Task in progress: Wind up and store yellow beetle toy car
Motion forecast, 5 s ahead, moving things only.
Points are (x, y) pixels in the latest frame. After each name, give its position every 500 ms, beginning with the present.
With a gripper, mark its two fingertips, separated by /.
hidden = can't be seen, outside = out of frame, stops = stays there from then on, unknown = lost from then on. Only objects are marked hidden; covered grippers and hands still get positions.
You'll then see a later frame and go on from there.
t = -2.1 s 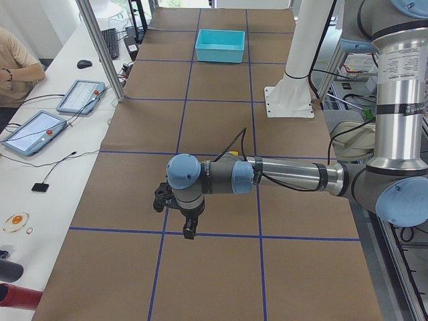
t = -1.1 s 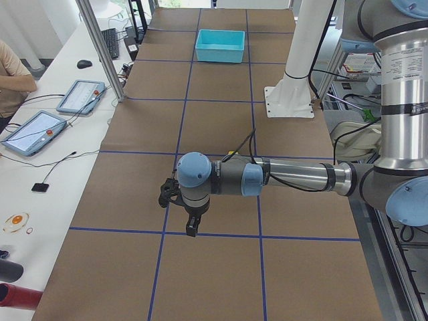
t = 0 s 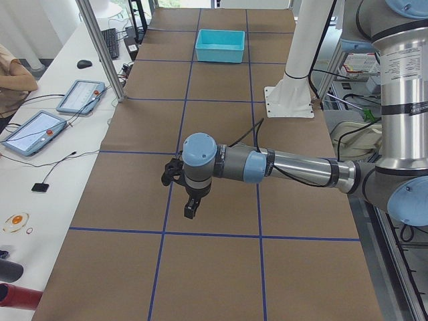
robot's left gripper: (192, 214)/(202, 192) (193, 180)/(207, 164) (200, 151)/(217, 141) (219, 136)/(237, 132) (235, 135)/(253, 135) (236, 138)/(254, 140) (230, 139)/(248, 141) (225, 142)/(242, 144) (223, 143)/(241, 145) (224, 146)/(241, 148) (225, 150)/(241, 152)

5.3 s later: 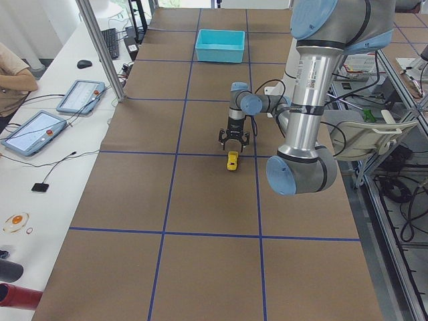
yellow beetle toy car: (232, 160) (232, 160) (232, 160) (228, 158) (224, 156) (220, 155) (212, 149) (204, 144) (201, 146) stops
robot's left gripper: (225, 150)/(241, 152) (225, 152)/(240, 154) (226, 154)/(241, 156) (228, 154)/(240, 156) (229, 153)/(238, 154) (216, 149)/(226, 150) (207, 140)/(216, 141) (200, 139)/(210, 139) (196, 142)/(205, 143) stops

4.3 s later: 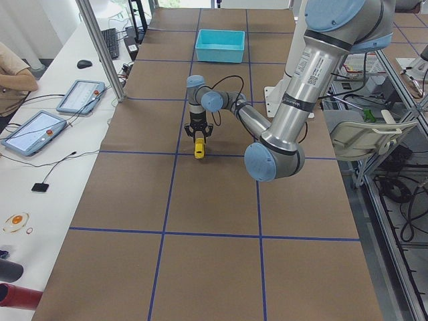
yellow beetle toy car: (199, 148) (200, 146) (200, 146) (200, 147) (200, 147) (201, 150) (202, 152) (203, 154) (203, 157) (203, 160) (203, 163)
robot's left gripper: (196, 143)/(205, 143) (196, 142)/(206, 142) (197, 140)/(206, 141) (197, 141)/(206, 141) (197, 141)/(206, 142) (198, 144)/(207, 145) (199, 146)/(208, 147) (201, 149)/(209, 149) (201, 151)/(210, 152) (201, 154)/(210, 155) (201, 156)/(210, 157)

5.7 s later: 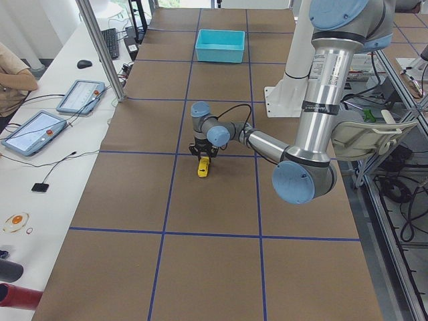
yellow beetle toy car: (203, 167) (203, 169) (202, 171) (205, 161) (210, 136) (216, 112) (219, 96) (222, 84) (225, 71) (226, 67) (226, 67)
robot's left gripper: (201, 160)/(210, 161) (200, 162)/(209, 163) (200, 165)/(209, 166) (199, 166)/(209, 168) (195, 165)/(211, 167) (194, 165)/(212, 167) (193, 165)/(210, 167) (189, 166)/(206, 168) (174, 173)/(193, 169) (158, 187)/(173, 174) (161, 215)/(171, 194)
robot's right gripper: (220, 7)/(221, 1) (220, 7)/(221, 1) (220, 7)/(221, 1) (220, 7)/(221, 1) (220, 7)/(221, 1) (220, 7)/(221, 1) (220, 7)/(221, 1) (220, 7)/(221, 1) (217, 5)/outside (212, 4)/outside (220, 13)/(211, 8)

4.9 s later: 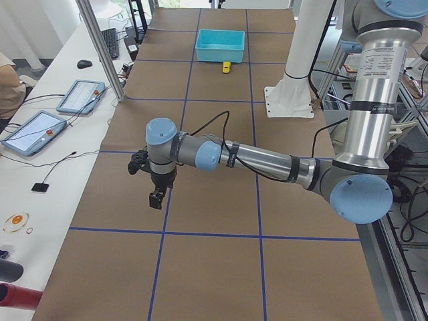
yellow beetle toy car: (226, 67) (226, 67) (226, 67) (226, 67) (226, 67) (226, 67) (226, 67) (227, 66) (219, 58) (223, 40) (225, 34)
robot's left gripper: (159, 207)/(170, 188) (177, 233)/(182, 208) (188, 239)/(191, 213) (190, 235)/(193, 210) (195, 234)/(197, 208) (200, 233)/(202, 207) (201, 232)/(203, 207) (204, 232)/(205, 207) (213, 239)/(214, 213) stops
robot's right gripper: (218, 9)/(210, 4) (224, 26)/(212, 22) (232, 45)/(219, 43) (233, 57)/(220, 56) (233, 62)/(220, 61) (233, 64)/(221, 63) (233, 67)/(221, 66) (230, 68)/(224, 67) (223, 60)/(216, 59) (226, 38)/(219, 37) (228, 35)/(222, 35)

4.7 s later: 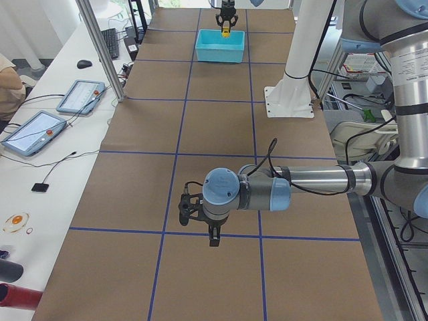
yellow beetle toy car: (225, 31) (224, 36) (222, 41) (221, 45) (221, 47) stops
robot's right gripper: (229, 34)/(222, 33) (226, 38)/(220, 39) (226, 43)/(220, 43) (224, 48)/(219, 49) (227, 49)/(218, 49) (227, 42)/(215, 42) (214, 20)/(205, 15) (210, 7)/(208, 1) (211, 7)/(212, 2) stops

